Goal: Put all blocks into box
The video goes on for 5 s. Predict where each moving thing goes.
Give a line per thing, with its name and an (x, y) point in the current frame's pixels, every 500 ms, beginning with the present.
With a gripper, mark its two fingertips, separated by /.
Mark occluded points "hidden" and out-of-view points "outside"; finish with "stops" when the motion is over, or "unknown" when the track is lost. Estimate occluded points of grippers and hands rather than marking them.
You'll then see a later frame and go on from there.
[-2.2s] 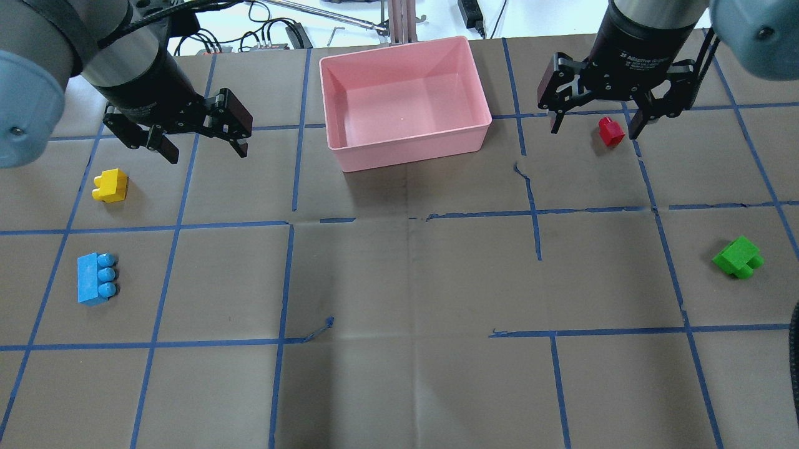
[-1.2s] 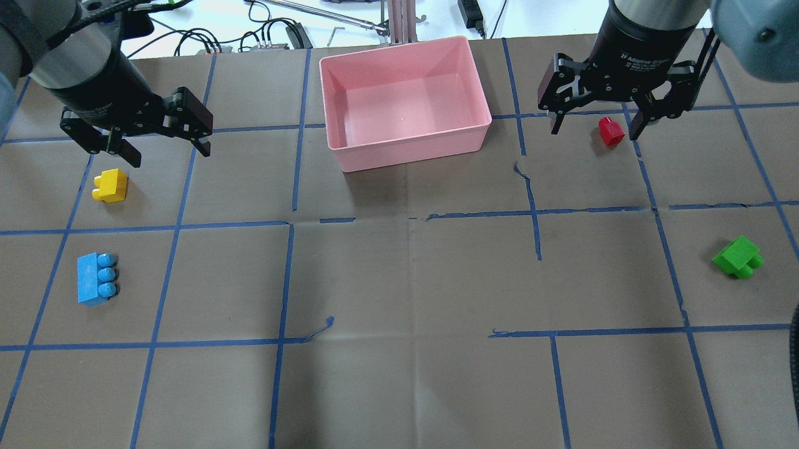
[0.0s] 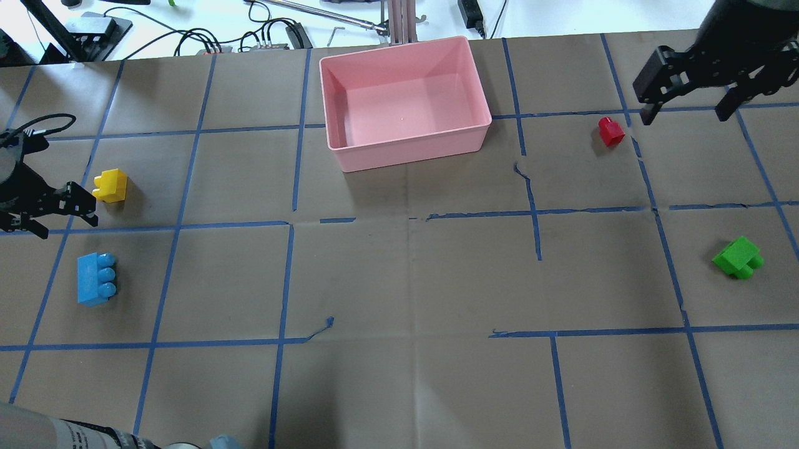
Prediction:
blue block: (97, 278) (97, 278) (96, 279) (95, 281) (89, 278) (100, 256) (127, 203) (169, 142) (265, 74) (360, 76) (375, 108)
green block: (738, 258) (738, 258) (738, 258) (738, 258) (738, 258) (738, 258) (738, 258) (740, 252) (751, 209) (738, 131) (668, 94)
robot's left gripper: (48, 232)/(94, 221) (72, 254)/(115, 244) (73, 273)/(118, 264) (72, 288)/(116, 278) (81, 283)/(111, 276) (104, 250)/(105, 250) (117, 222)/(119, 221) (171, 133)/(172, 134) (274, 56)/(275, 56) (367, 62)/(369, 62) (347, 66)/(378, 73)
robot's right gripper: (648, 121)/(717, 117) (759, 143)/outside outside (773, 245)/outside (741, 267)/(772, 246) (732, 271)/(762, 251) (728, 272)/(758, 254) (729, 270)/(752, 256) (742, 222)/(770, 211) (722, 136)/(756, 129) (650, 97)/(685, 96)

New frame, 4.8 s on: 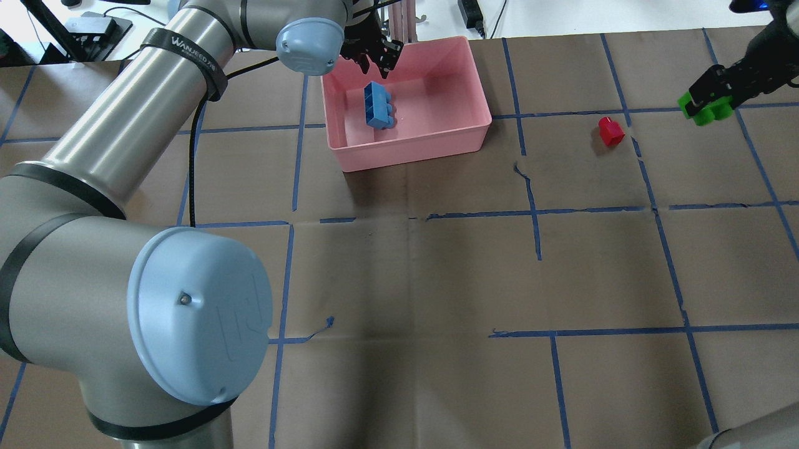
green block: (705, 107) (627, 79) (512, 64) (437, 105) (408, 122) stops
yellow block: hidden (110, 186) (110, 186) (110, 186) (110, 186) (108, 187) (129, 163) (168, 121) (257, 97) (346, 101) (369, 123)
red block: (611, 131) (611, 131) (611, 131) (611, 131) (611, 131) (611, 131) (611, 131) (611, 131) (612, 130) (616, 128) (616, 93)
robot's left gripper: (369, 69)/(380, 72) (284, 64)/(327, 70) (135, 109)/(180, 107) (80, 165)/(122, 162) (82, 185)/(122, 180) (92, 192)/(120, 189) (100, 180)/(126, 176) (150, 124)/(177, 123) (271, 76)/(297, 83) (349, 91)/(374, 103) (331, 84)/(371, 103)
robot's right gripper: (686, 112)/(721, 108) (606, 82)/(641, 83) (488, 67)/(523, 72) (399, 93)/(432, 100) (396, 89)/(439, 97) (470, 60)/(514, 65) (558, 72)/(599, 66) (599, 113)/(637, 104) (597, 134)/(631, 127) (602, 132)/(622, 128) (610, 109)/(624, 106)

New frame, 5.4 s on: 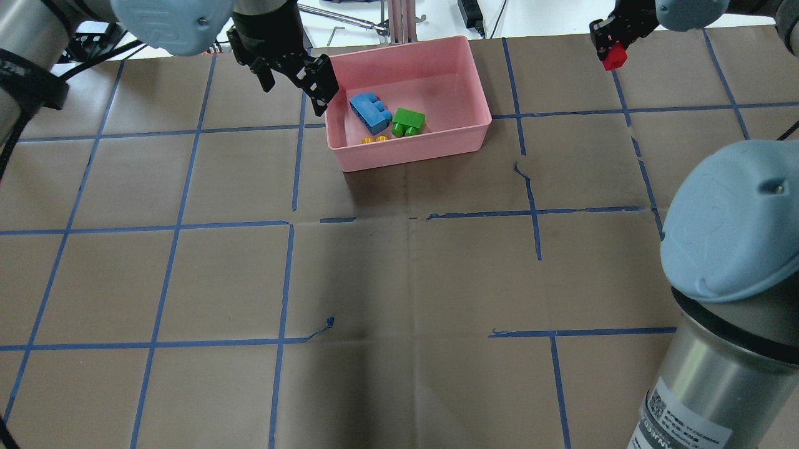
red block: (614, 56) (536, 67) (457, 78) (413, 82) (413, 80) (422, 80) (436, 84) (451, 87) stops
robot's left gripper: (272, 91)/(320, 112) (195, 139)/(250, 153) (177, 163)/(235, 174) stops
robot's right gripper: (600, 60)/(615, 56) (509, 44)/(526, 41) (429, 74)/(446, 73) (405, 83)/(438, 82) (402, 81)/(444, 80) (414, 76)/(457, 73) (431, 73)/(473, 60) (503, 54)/(551, 41) (560, 82)/(622, 74) (558, 134)/(628, 134) (547, 143)/(617, 143)

